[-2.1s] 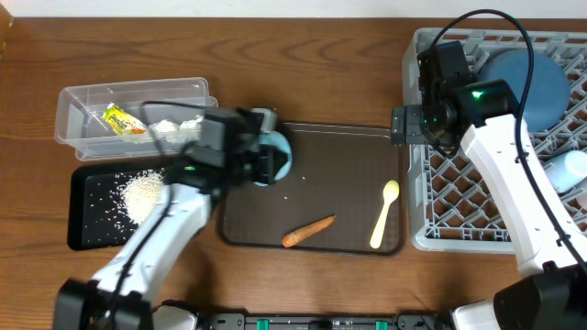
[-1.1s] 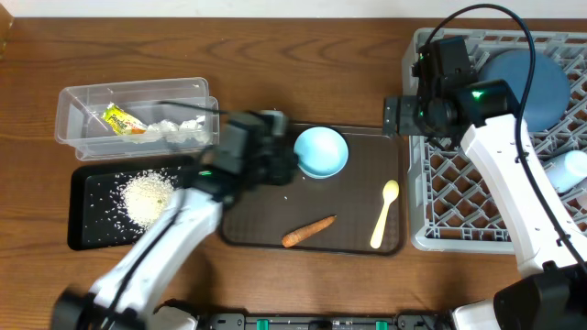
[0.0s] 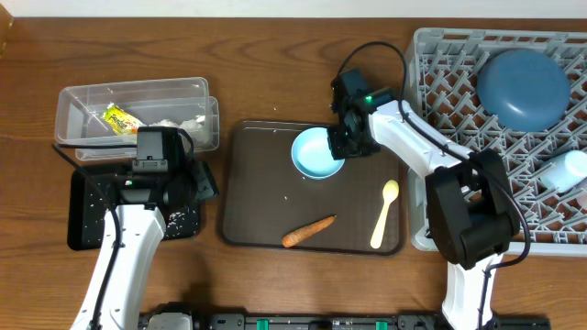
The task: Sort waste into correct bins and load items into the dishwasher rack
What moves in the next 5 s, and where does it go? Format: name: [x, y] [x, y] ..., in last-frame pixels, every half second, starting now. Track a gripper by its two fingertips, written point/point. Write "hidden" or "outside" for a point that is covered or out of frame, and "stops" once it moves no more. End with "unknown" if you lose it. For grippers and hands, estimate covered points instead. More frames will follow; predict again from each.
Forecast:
small light blue bowl: [317, 153] [326, 151] [387, 107] [461, 100] [523, 136] [518, 138] [515, 139] [509, 141] [481, 144] [466, 151] [464, 152]
robot's right gripper: [335, 152]/[350, 151] [346, 150]/[346, 150] [420, 92]/[420, 92] [533, 100]/[533, 100] [538, 141]/[538, 141] [530, 147]/[530, 147] [536, 139]/[536, 139] [526, 146]/[526, 146] [460, 154]/[481, 155] [430, 152]/[474, 154] [367, 168]/[406, 166]

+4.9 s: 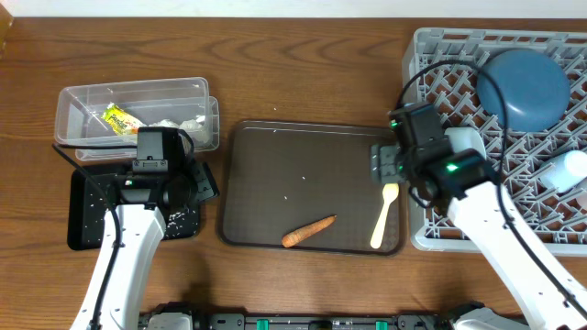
pale yellow spoon: [385, 214] [385, 214] [384, 213] [380, 213] [379, 214] [379, 214] [378, 214] [376, 214] [378, 209] [399, 191] [436, 191]
robot's right gripper: [375, 158]/[414, 155] [362, 189]/[399, 190] [365, 197]/[404, 200] [345, 190]/[384, 193] [351, 192]/[379, 189] [357, 198]/[376, 193] [361, 196]/[373, 193] [361, 196]/[372, 193] [357, 188]/[368, 186] [395, 159]/[406, 158] [435, 160]/[448, 162]

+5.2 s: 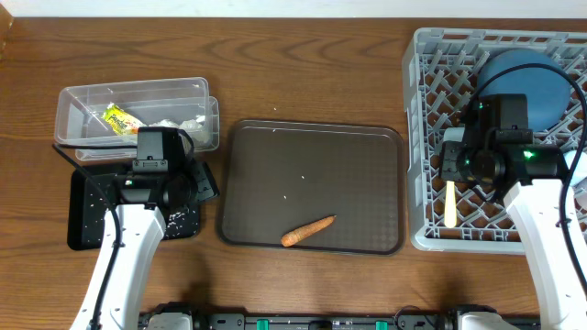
orange carrot: [307, 232] [307, 232] [307, 232] [307, 232] [307, 232] [307, 232] [306, 230] hidden [150, 183] [124, 191] [117, 207]
robot's left gripper: [190, 189]/[213, 180] [190, 189]/[213, 180] [190, 189]/[213, 180] [213, 184]/[237, 182] [282, 205]/[304, 226] [293, 226]/[310, 250] [304, 226]/[309, 234] [293, 216]/[297, 220] [201, 164]/[207, 164] [116, 187]/[121, 183] [116, 213]/[120, 208]
robot's right gripper: [443, 162]/[456, 163] [430, 167]/[452, 170] [428, 167]/[454, 169] [424, 152]/[469, 158] [428, 151]/[476, 158] stops

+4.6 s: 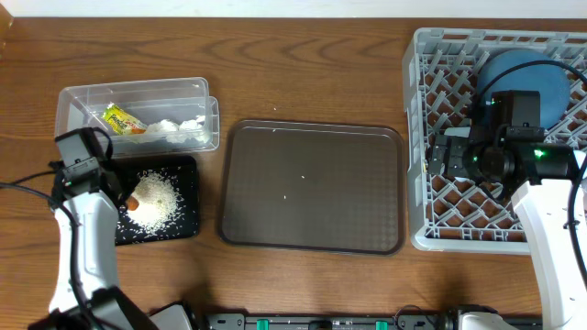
orange carrot: [116, 193] [117, 210] [118, 211] [118, 211] hidden hidden [118, 211] stops
robot's left gripper: [111, 192]/[115, 187] [116, 213]/[120, 208] [113, 216]/[122, 203] [111, 199]/[133, 174] [180, 187]/[219, 180] [159, 181]/[204, 178] [151, 204]/[203, 204] stops
robot's right gripper: [429, 154]/[477, 160] [429, 155]/[477, 161] [429, 156]/[477, 162] [428, 151]/[476, 157] [413, 158]/[456, 163] [454, 151]/[507, 159] [448, 199]/[500, 205] [445, 205]/[497, 211] [446, 206]/[501, 208] [439, 190]/[495, 184] [431, 185]/[485, 180]

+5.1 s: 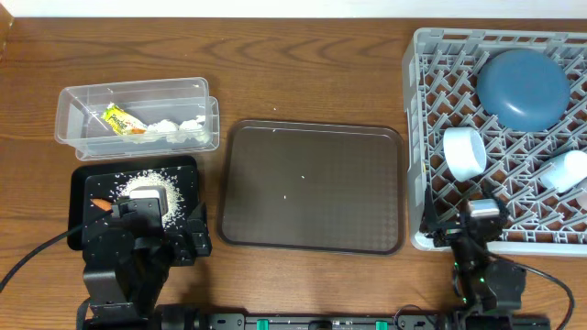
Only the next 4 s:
robot's left gripper: [151, 204]/[203, 204] [151, 204]/[203, 204] [151, 204]/[203, 204] [151, 204]/[203, 204] [162, 199]/[210, 199] [158, 186]/[206, 185] stops

